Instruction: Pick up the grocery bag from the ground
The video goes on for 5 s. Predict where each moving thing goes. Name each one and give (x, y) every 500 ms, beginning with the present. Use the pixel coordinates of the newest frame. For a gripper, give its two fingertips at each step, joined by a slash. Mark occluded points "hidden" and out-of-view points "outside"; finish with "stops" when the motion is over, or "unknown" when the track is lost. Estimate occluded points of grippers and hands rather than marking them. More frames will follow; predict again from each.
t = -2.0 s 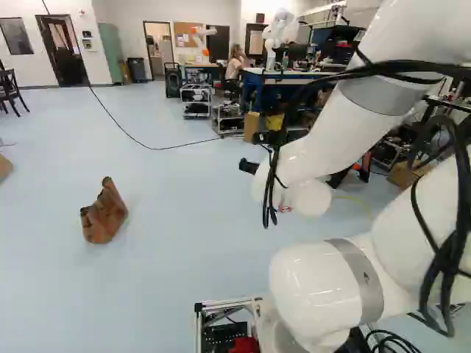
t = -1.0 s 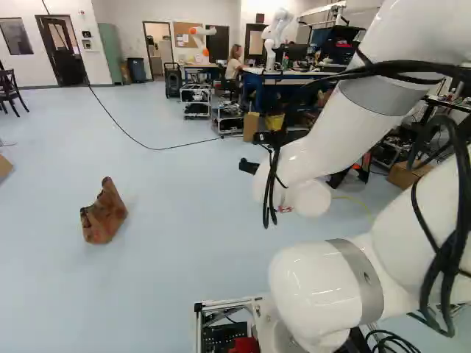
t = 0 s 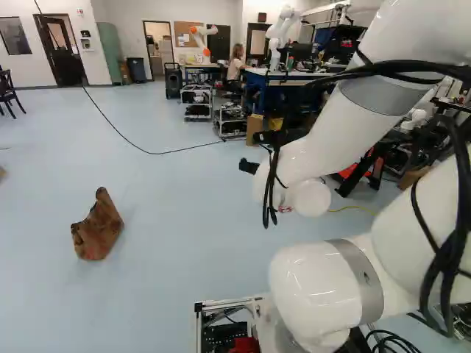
brown paper grocery bag: (98, 227) (119, 224) (155, 211) (186, 206) (208, 207) (219, 216) (223, 229) (224, 238) stops
black robot gripper: (241, 164)/(296, 166) (241, 164)/(296, 166) (241, 164)/(296, 166) (241, 164)/(296, 166) (241, 164)/(296, 166) (241, 164)/(296, 166) (241, 164)/(296, 166) (238, 159)/(287, 160) (233, 154)/(278, 155) (229, 154)/(270, 155) (224, 154)/(263, 155)

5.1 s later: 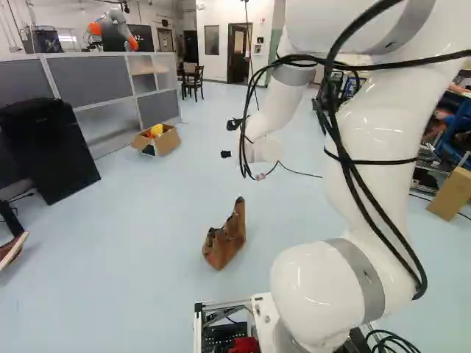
black robot gripper: (223, 154)/(261, 155) (219, 158)/(255, 158) (218, 166)/(252, 164) (218, 173)/(250, 169) (219, 181)/(250, 175) (220, 188)/(249, 181) (219, 193)/(249, 186) (219, 194)/(249, 194) (221, 196)/(248, 203) (221, 199)/(247, 209) (221, 203)/(246, 214)

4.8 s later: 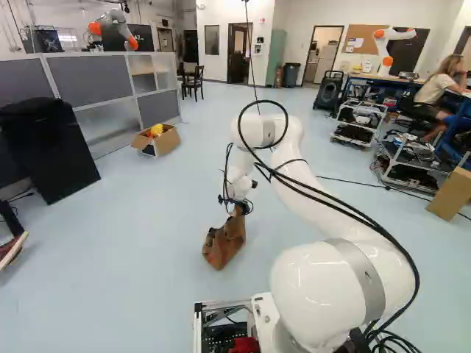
brown paper grocery bag: (224, 238) (224, 238) (224, 239) (224, 240) (224, 241) (227, 240) (228, 237) (228, 233) (228, 228) (228, 224) (229, 220)
black robot gripper: (221, 201)/(247, 212) (221, 206)/(246, 216) (221, 211)/(245, 221) (224, 216)/(242, 224) (229, 221)/(237, 225) (232, 221)/(236, 223) (233, 216)/(237, 218) (233, 211)/(237, 213) (233, 206)/(237, 209) (233, 202)/(238, 204) (234, 198)/(238, 200)

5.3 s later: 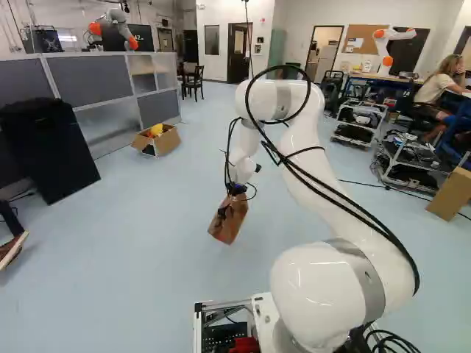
brown paper grocery bag: (229, 218) (229, 213) (229, 209) (229, 205) (230, 201) (230, 197) (231, 197) (232, 195) (236, 189) (242, 180) (248, 171)
black robot gripper: (234, 196)/(238, 198) (235, 190)/(239, 193) (235, 186)/(240, 188) (236, 181)/(241, 183) (237, 177)/(242, 179) (238, 173)/(242, 175) (238, 172)/(242, 175) (239, 170)/(243, 172) (242, 164)/(246, 166) (248, 157)/(252, 159) (256, 155)/(260, 157)

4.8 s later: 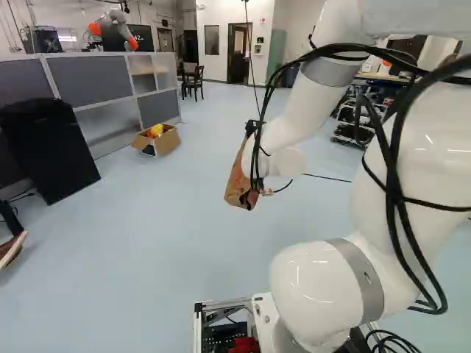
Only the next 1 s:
black robot gripper: (253, 154)/(258, 156) (260, 157)/(264, 160) (265, 162)/(269, 164)

